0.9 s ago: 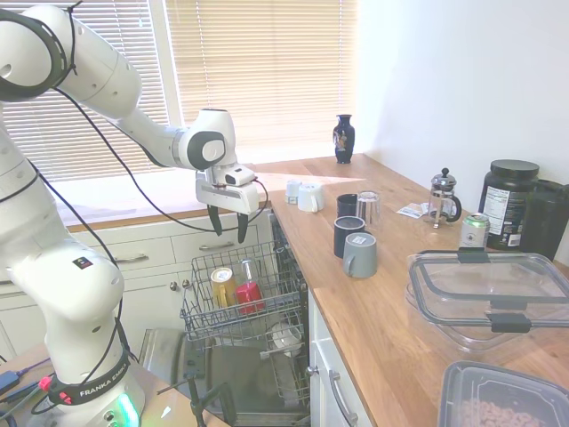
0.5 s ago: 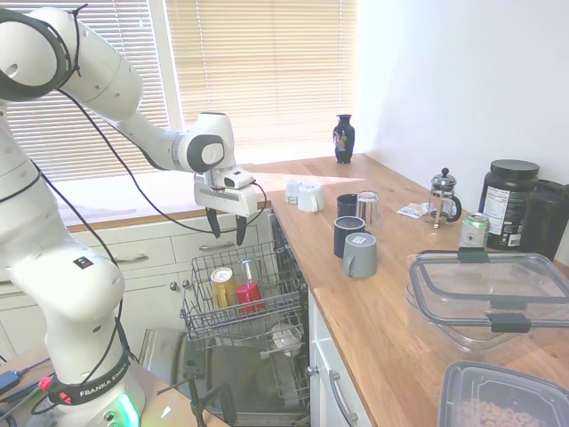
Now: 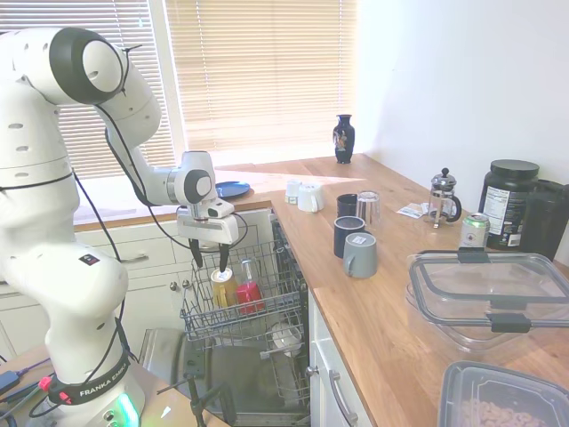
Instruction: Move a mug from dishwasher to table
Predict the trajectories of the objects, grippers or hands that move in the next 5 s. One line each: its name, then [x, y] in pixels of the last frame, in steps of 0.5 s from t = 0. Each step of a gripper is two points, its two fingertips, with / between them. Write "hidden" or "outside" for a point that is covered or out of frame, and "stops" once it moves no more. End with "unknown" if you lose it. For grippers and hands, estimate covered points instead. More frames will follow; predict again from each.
gripper: [224, 270]/[203, 266] [221, 279]/[199, 278] [227, 289]/[205, 289] [226, 290]/[205, 290] [230, 297]/[209, 296] [235, 300]/[214, 299] [238, 302]/[217, 301] [237, 300]/[217, 299] [230, 300]/[219, 299] [227, 300]/[224, 300] [225, 302]/[222, 301]

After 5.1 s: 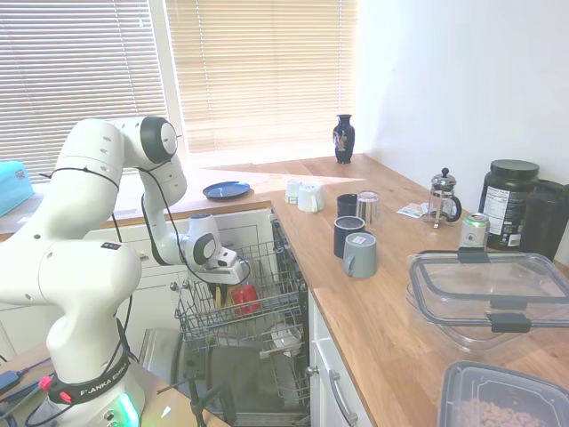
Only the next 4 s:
yellow mug: [221, 289] [227, 275] [232, 255] [238, 235] [255, 224] [275, 214] [294, 208] [305, 215] [307, 214]
gripper: [223, 300]/[221, 299] [223, 283]/[220, 283] [228, 264]/[226, 264] [232, 245]/[230, 245] [246, 223]/[244, 223] [265, 218]/[263, 218] [287, 219]/[285, 218] [298, 225]/[296, 225] [300, 224]/[297, 223]

